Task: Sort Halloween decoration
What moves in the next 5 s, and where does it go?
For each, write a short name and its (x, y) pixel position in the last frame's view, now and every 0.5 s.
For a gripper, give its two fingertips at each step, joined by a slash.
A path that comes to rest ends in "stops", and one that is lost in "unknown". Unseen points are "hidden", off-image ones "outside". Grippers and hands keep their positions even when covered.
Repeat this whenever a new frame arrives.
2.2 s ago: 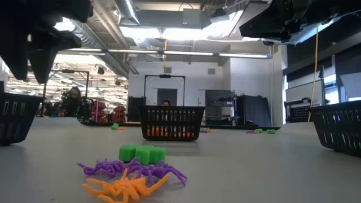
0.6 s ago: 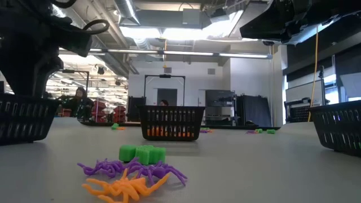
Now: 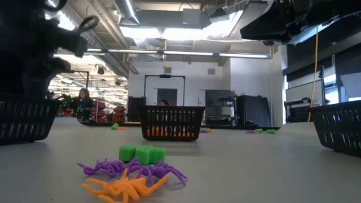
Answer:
black plastic basket: (27, 119) (32, 119) (35, 119) stops
green foam piece: (115, 126) (115, 126) (115, 126) (115, 126) (115, 126) (115, 126) (104, 126) (96, 126) (96, 126) (98, 123) (102, 119)
robot's left gripper: (34, 112)/(19, 113) (18, 127)/(13, 129) (7, 127)/(6, 128) (20, 95)/(16, 95) (109, 90)/(110, 92) (121, 104)/(124, 104) (113, 126)/(116, 127) (106, 117)/(109, 119) (92, 122)/(96, 125) (95, 127)/(101, 129) (96, 126)/(98, 127)
robot's right gripper: (240, 32)/(242, 36) (240, 33)/(242, 36) (240, 33)/(242, 37) (240, 32)/(242, 37) (240, 32)/(242, 36) (241, 33)/(242, 37) (241, 35)/(242, 39) (242, 39)/(243, 42) (243, 41)/(244, 44) (243, 41)/(244, 44) (242, 38)/(243, 41)

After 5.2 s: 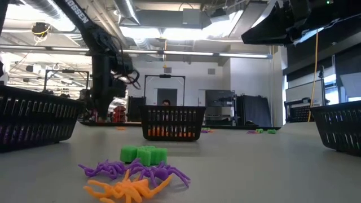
green foam piece: (103, 117) (149, 66) (196, 39) (218, 42) (218, 42) (219, 39) (221, 36) (222, 37) (257, 38) (344, 38) (358, 78)
robot's left gripper: (103, 119)/(103, 119) (142, 71)/(142, 71) (195, 24)/(195, 24) (215, 42)/(215, 42) (216, 39)/(216, 39) (215, 39)/(215, 39) (216, 38)/(216, 38) (214, 41)/(214, 41) (189, 42)/(190, 39) (183, 23)/(183, 18) (159, 52)/(162, 49)
robot's right gripper: (242, 38)/(243, 41) (240, 26)/(240, 31) (236, 18)/(237, 24) (220, 50)/(222, 53) (217, 46)/(217, 51) (219, 40)/(217, 46) (217, 37)/(216, 40) (217, 41)/(216, 42) (231, 39)/(230, 42) (354, 45)/(348, 50) outside

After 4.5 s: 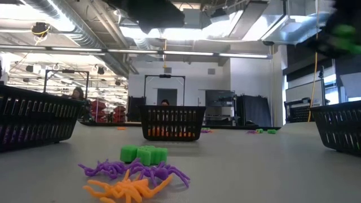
green foam piece: (344, 38) (358, 78) hidden hidden hidden hidden hidden hidden hidden hidden hidden
orange toy spider: (121, 129) (121, 129) (121, 129) (121, 129) hidden hidden hidden hidden (118, 128) (118, 128) (129, 101)
robot's left gripper: (183, 23)/(183, 18) (159, 52)/(162, 49) (140, 81)/(143, 80) (117, 119)/(119, 119) (116, 129)/(118, 130) (119, 129)/(120, 130) (122, 118)/(122, 118) (121, 117)/(125, 118) (116, 131)/(121, 132) (120, 132)/(120, 132) (132, 103)/(132, 103)
robot's right gripper: (354, 45)/(348, 50) outside (322, 68)/(307, 79) (239, 25)/(235, 36) (240, 25)/(235, 35) (241, 26)/(236, 36) (241, 28)/(237, 38) (241, 28)/(236, 38) (239, 33)/(234, 43) (237, 29)/(232, 39) (237, 29)/(232, 39)

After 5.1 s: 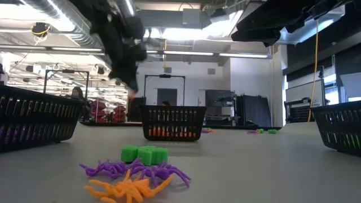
orange toy spider: (131, 95) (170, 49) (182, 76) (178, 131) stops
green foam piece: (272, 131) (272, 131) (272, 131) (272, 131) (272, 131) (272, 131) (273, 126) (275, 120) (276, 114) (319, 72) (353, 38)
robot's left gripper: (137, 92)/(137, 92) (175, 42)/(175, 42) (187, 67)/(187, 67) (181, 85)/(180, 81) (169, 38)/(169, 33) (141, 19)/(139, 10) (139, 24)/(137, 15) (139, 28)/(137, 19) (139, 28)/(137, 20) (139, 31)/(138, 23) (142, 31)/(138, 19)
robot's right gripper: (237, 29)/(232, 38) (231, 28)/(229, 36) (236, 34)/(233, 41) (233, 36)/(233, 41) (247, 82)/(252, 82) (266, 107)/(273, 105) (268, 128)/(276, 127) (269, 137)/(273, 137) (272, 115)/(273, 115) (288, 80)/(288, 82) outside

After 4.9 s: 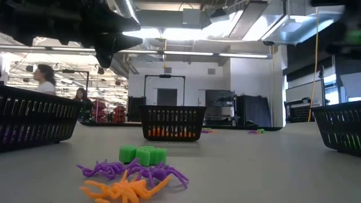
orange toy spider: (210, 131) (210, 131) (210, 131) (210, 131) (210, 131) (213, 131) (213, 131) (214, 118) (201, 126) (187, 133) (184, 134)
robot's left gripper: (142, 39)/(139, 28) outside outside (146, 3)/outside (151, 12)/(149, 2) (153, 20)/(152, 11) (153, 23)/(152, 14) (153, 23)/(152, 15) (147, 24)/(146, 16) (142, 16)/(140, 7) (142, 17)/(140, 8)
robot's right gripper: outside outside (306, 16)/(293, 42) (229, 86)/(233, 90) (209, 109)/(215, 112) (208, 132)/(214, 132) (210, 133)/(214, 133) (219, 118)/(219, 118) (191, 88)/(191, 88) (182, 79)/(184, 83) (199, 100)/(203, 101)

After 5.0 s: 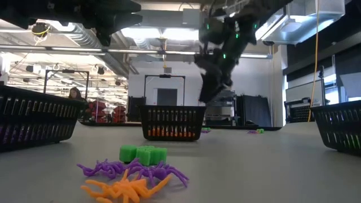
purple toy spider: (204, 131) (204, 131) (196, 115) (185, 95) (174, 75) (168, 66) (162, 61) (156, 56) (156, 55) (158, 58) (160, 62)
robot's left gripper: (142, 17)/(140, 8) (142, 20)/(140, 11) (142, 20)/(140, 12) (142, 21)/(140, 12) (139, 37)/(141, 28) (140, 47)/(143, 38) (144, 57)/(150, 42) (149, 61)/(155, 45) (153, 61)/(159, 46) (160, 62)/(166, 51) (160, 64)/(163, 59)
robot's right gripper: (199, 100)/(203, 101) (208, 131)/(212, 131) (209, 135)/(209, 135) (207, 119)/(208, 119) (179, 83)/(179, 83) (164, 47)/(164, 47) (160, 59)/(160, 59) (159, 58)/(159, 58) (158, 57)/(158, 57) (163, 66)/(163, 66) (163, 66)/(163, 66)

